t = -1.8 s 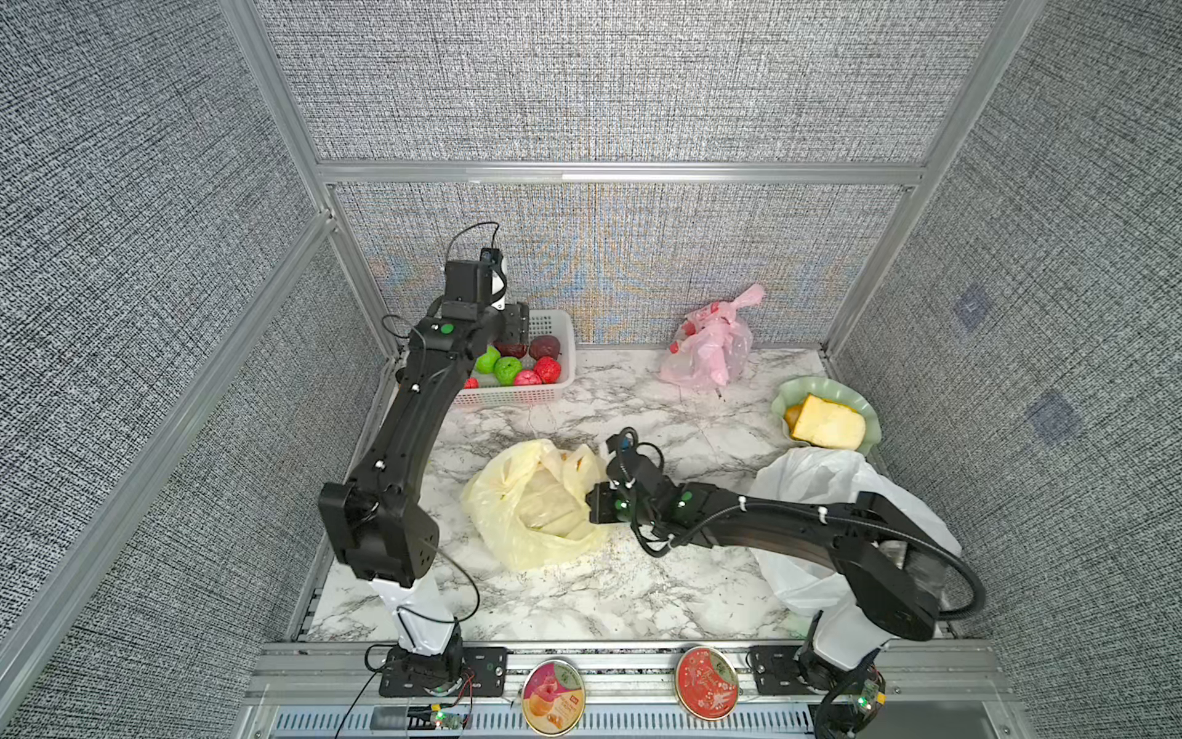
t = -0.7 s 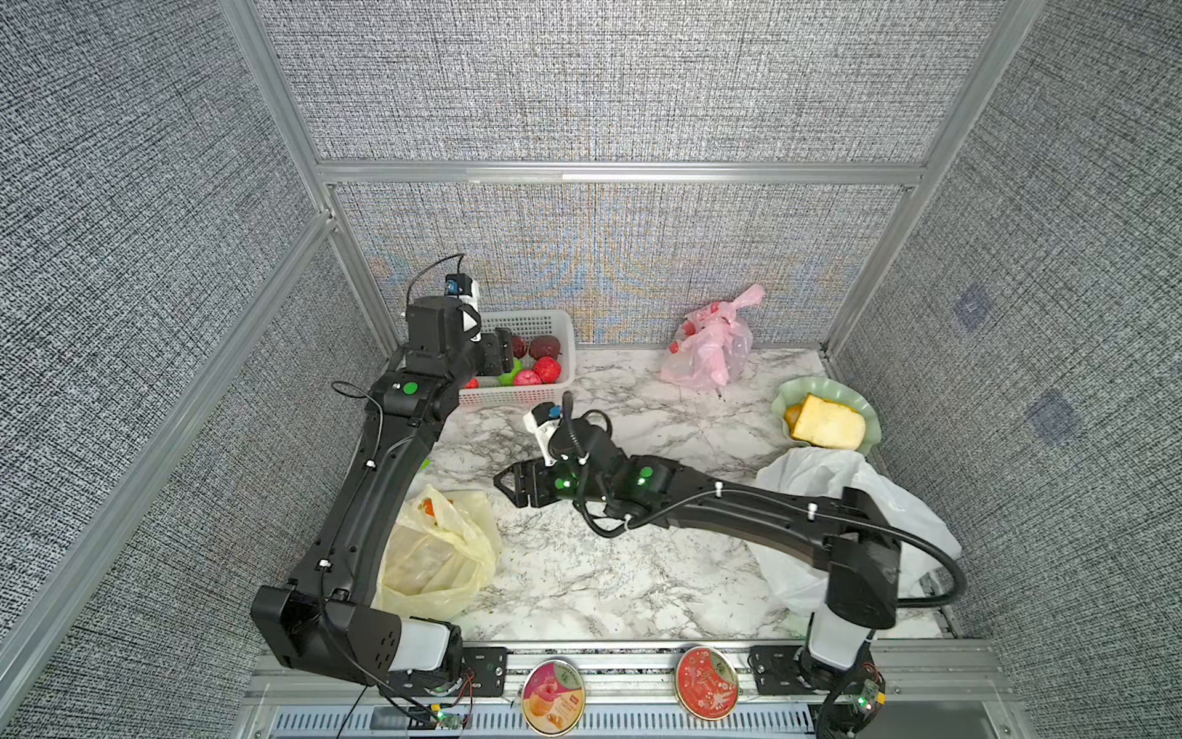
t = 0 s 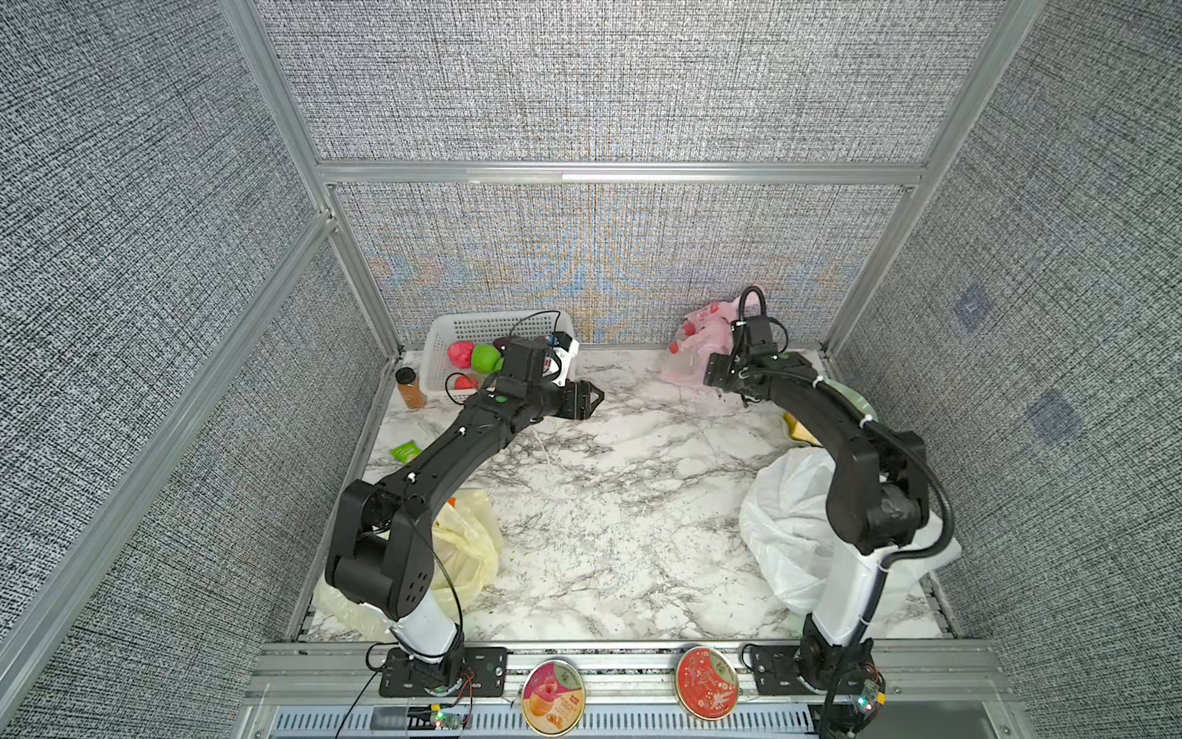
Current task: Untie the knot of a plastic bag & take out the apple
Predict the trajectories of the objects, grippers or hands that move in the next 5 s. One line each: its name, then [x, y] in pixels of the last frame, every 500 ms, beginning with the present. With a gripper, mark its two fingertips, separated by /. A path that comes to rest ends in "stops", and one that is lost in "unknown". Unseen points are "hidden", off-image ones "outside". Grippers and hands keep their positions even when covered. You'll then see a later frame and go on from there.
pink plastic bag: [709, 345] [698, 352] [658, 402] [646, 485] [649, 496] [653, 496] [659, 492] [654, 499] [651, 508] [651, 514] [635, 514]
left gripper: [602, 392]/[598, 405] [607, 396]/[603, 408] [595, 418]/[590, 430] [594, 442]/[587, 457] [641, 483]/[630, 500] [663, 492]/[653, 509] [646, 483]/[640, 495] [604, 490]/[600, 499] [627, 493]/[623, 502] [680, 490]/[675, 499] [633, 500]/[628, 509]
right gripper: [707, 362]/[706, 382] [698, 364]/[696, 373] [660, 413]/[660, 420] [652, 444]/[663, 469] [673, 494]/[686, 519] [680, 506]/[690, 530] [704, 490]/[706, 504] [715, 482]/[717, 491] [707, 481]/[712, 495] [697, 481]/[703, 502] [707, 467]/[717, 494]

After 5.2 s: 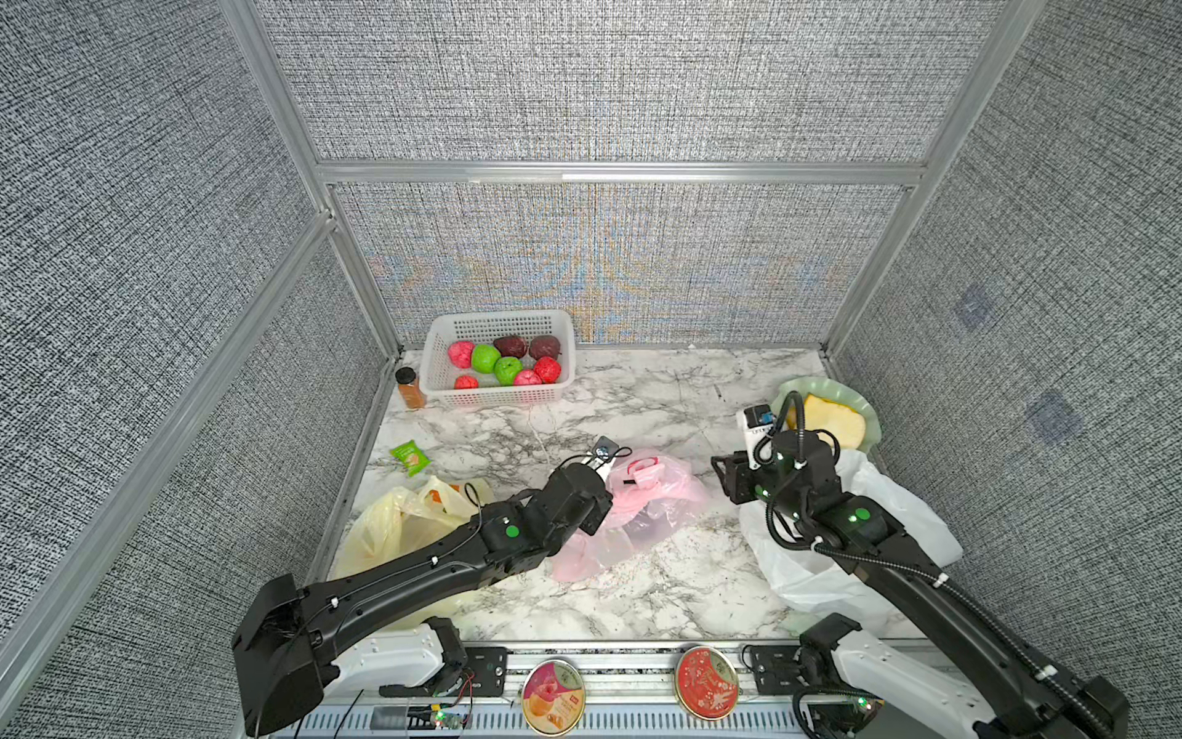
pink plastic bag: [628, 514] [621, 512] [628, 503] [635, 486] [634, 475] [636, 465] [633, 456] [629, 458] stops
left gripper: [611, 504]/[606, 514] [613, 491]/[608, 501] [606, 495]/[600, 504] [627, 510]/[620, 519] [653, 518]/[645, 528] [619, 515]/[612, 528] [608, 523]/[601, 538] [617, 539]/[610, 552] [617, 541]/[610, 554] [618, 527]/[607, 547] [629, 484]/[611, 522]
right gripper: [711, 460]/[724, 490] [667, 510]/[676, 525] [687, 480]/[693, 490] [693, 460]/[694, 470] [684, 438]/[684, 449] [687, 395]/[687, 404] [682, 376]/[687, 390] [672, 419]/[686, 441] [645, 454]/[659, 473] [641, 451]/[651, 466] [648, 470]/[653, 479]

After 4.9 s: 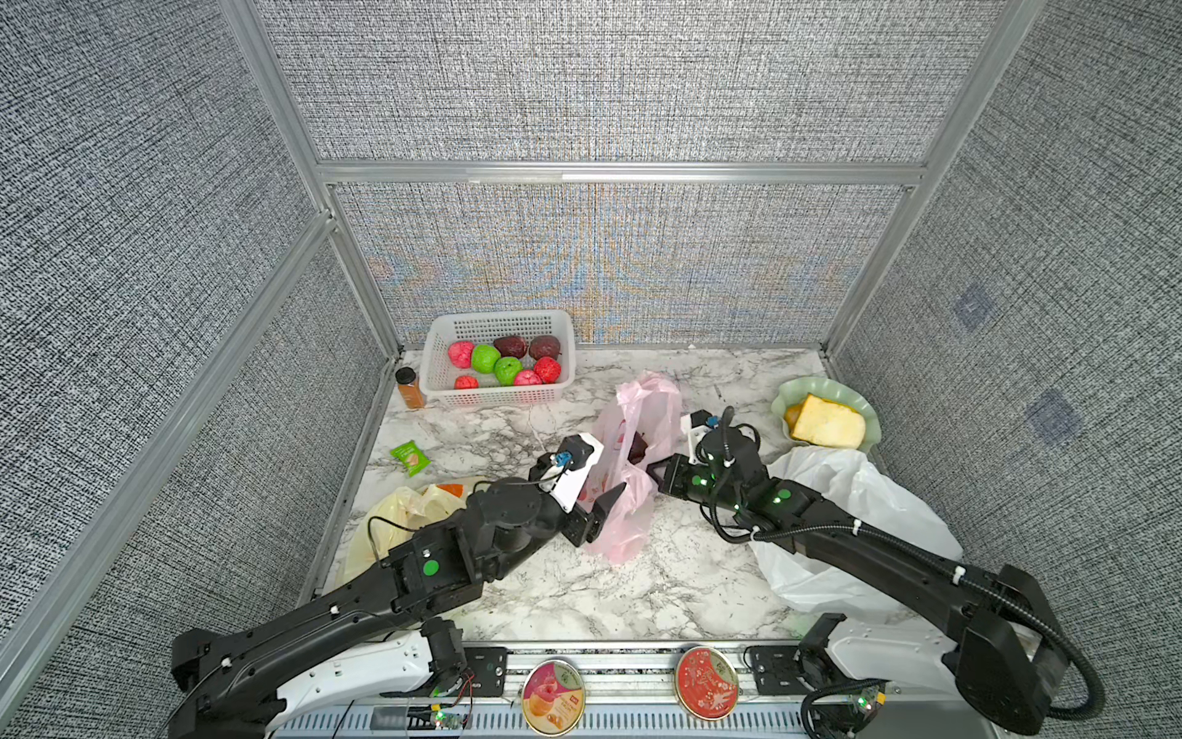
pink plastic bag: [630, 466] [628, 473] [628, 497] [631, 502] stops
bumpy light green fruit: hidden hidden [621, 501] [624, 503] [627, 506] [632, 508] [628, 504] hidden hidden hidden [633, 479]
dark red apple: [635, 449] hidden hidden hidden hidden [654, 482] [654, 480] [654, 480] hidden [652, 477] [652, 479]
left gripper: [624, 484]/[604, 525] [663, 480]/[656, 503] [608, 504]/[593, 527] [608, 510]/[594, 533] [608, 517]/[596, 540] [597, 517]/[589, 541] [628, 526]/[611, 552] [661, 515]/[643, 543] [667, 503]/[646, 532] [661, 499]/[639, 528] [648, 479]/[630, 508]
right gripper: [646, 467]/[652, 477] [661, 488]/[663, 497] [678, 525]/[682, 532] [674, 530]/[677, 538] [671, 536]/[672, 544] [676, 536]/[678, 545] [665, 541]/[667, 550] [665, 545]/[667, 554] [672, 534]/[676, 543] [663, 539]/[667, 549] [661, 539]/[661, 549]

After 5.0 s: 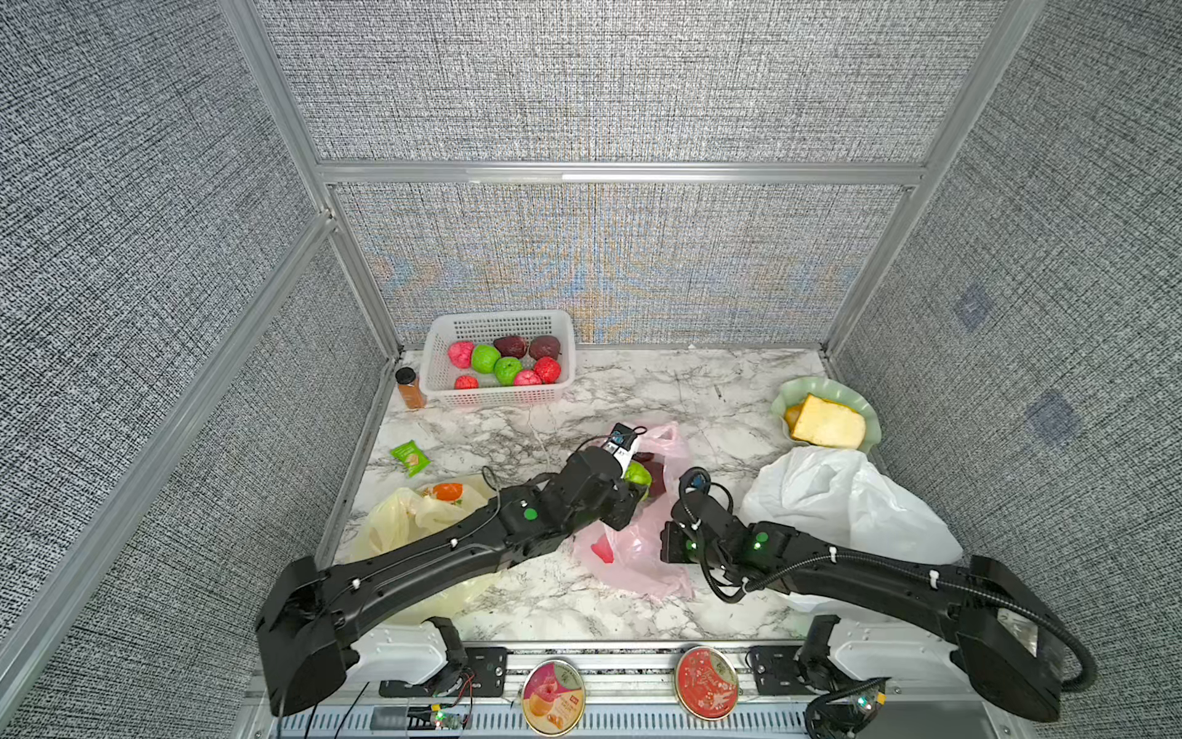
bumpy light green fruit: [633, 479] [613, 453] [614, 443] [614, 434] [598, 413] [525, 351] stops
left gripper: [648, 479]/[630, 508] [630, 458]/[608, 482] [630, 449]/[608, 472] [631, 440]/[608, 462] [614, 417]/[593, 439] [535, 348]/[531, 369] [528, 315]/[526, 342] [526, 328]/[523, 356] [589, 415]/[581, 444] [671, 499]/[657, 530] [680, 518]/[668, 551]
right gripper: [661, 539]/[661, 549] [659, 528]/[661, 538] [665, 528]/[666, 538] [671, 528]/[672, 538] [673, 525]/[673, 534] [658, 508]/[658, 517] [652, 508]/[652, 517] [652, 508]/[652, 517] [660, 514]/[660, 523] [669, 521]/[669, 531] [666, 530]/[666, 539]

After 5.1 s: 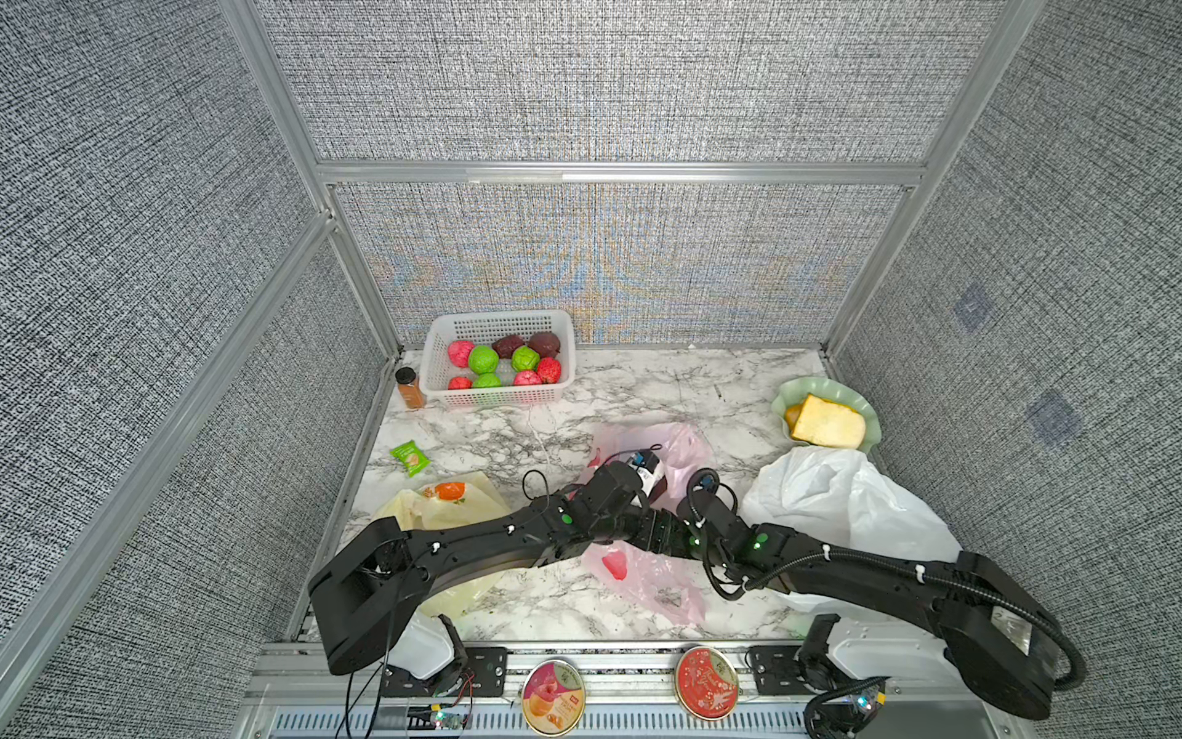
green apple: hidden [626, 497] hidden hidden hidden hidden hidden [615, 497] hidden hidden [498, 360]
left gripper: [678, 519]/[667, 552] [658, 519]/[646, 545] [654, 502]/[642, 525] [649, 490]/[634, 514] [648, 489]/[629, 516] [648, 494]/[630, 521] [639, 498]/[619, 528] [619, 484]/[598, 515] [557, 411]/[547, 440] [515, 350]/[513, 378] [512, 328]/[510, 356]

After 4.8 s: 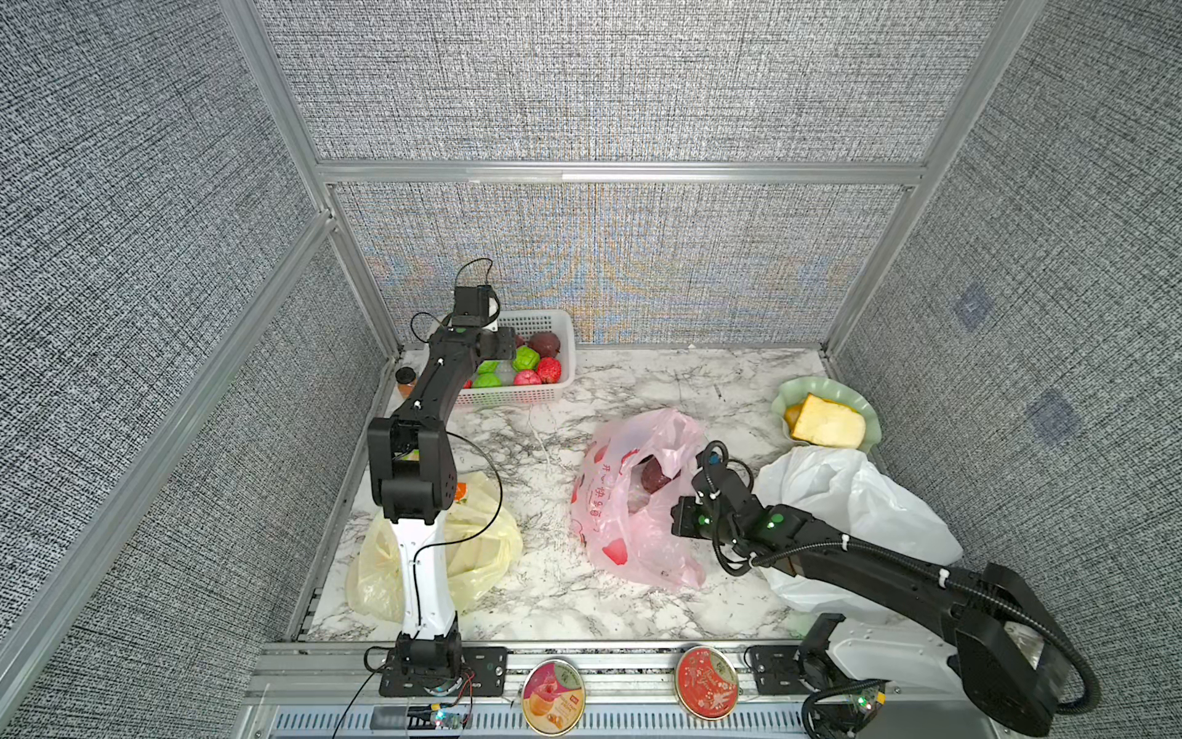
left gripper: [513, 331]/[512, 358] [510, 325]/[509, 352] [530, 349]/[527, 380] [603, 441]/[586, 467] [656, 499]/[635, 524] [671, 484]/[658, 509] [642, 456]/[630, 482] [646, 467]/[633, 491] [670, 474]/[657, 497] stops
right gripper: [670, 515]/[670, 525] [672, 514]/[672, 523] [674, 514]/[675, 523] [671, 514]/[671, 523] [666, 512]/[666, 521] [670, 518]/[671, 527] [682, 522]/[683, 531] [679, 521]/[682, 531] [690, 524]/[690, 533] stops

